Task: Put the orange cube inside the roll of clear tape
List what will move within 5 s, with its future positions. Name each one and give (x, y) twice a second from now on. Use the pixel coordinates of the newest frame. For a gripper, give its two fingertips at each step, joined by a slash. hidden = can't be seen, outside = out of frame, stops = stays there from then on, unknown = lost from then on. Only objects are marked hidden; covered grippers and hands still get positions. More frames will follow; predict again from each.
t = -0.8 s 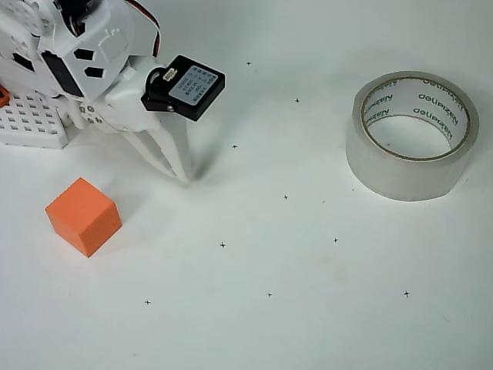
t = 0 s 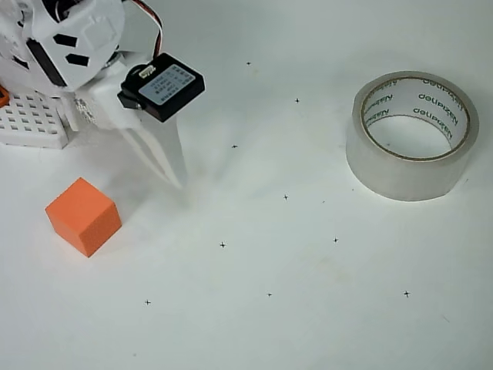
orange cube: (83, 217) (83, 217) (83, 217) (83, 217) (83, 217) (83, 218) (82, 217) (82, 217) (80, 212) (113, 188) (173, 160)
white robot gripper: (176, 187)/(185, 189) (124, 150)/(149, 160) (74, 135)/(117, 159) (64, 146)/(116, 177) (59, 159)/(115, 194) (56, 172)/(114, 208) (55, 183)/(113, 221) (61, 194)/(116, 228) (63, 193)/(114, 223) (96, 169)/(149, 197) (150, 143)/(210, 165)

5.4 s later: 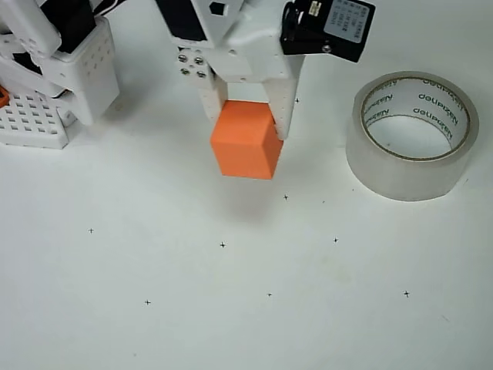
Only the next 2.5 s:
orange cube: (246, 140) (326, 107) (387, 67) (418, 54) (429, 59) (429, 63)
white robot gripper: (215, 126)/(283, 140) (292, 102)/(361, 103) (355, 73)/(420, 60) (386, 65)/(448, 45) (397, 69)/(456, 49) (397, 72)/(455, 53)

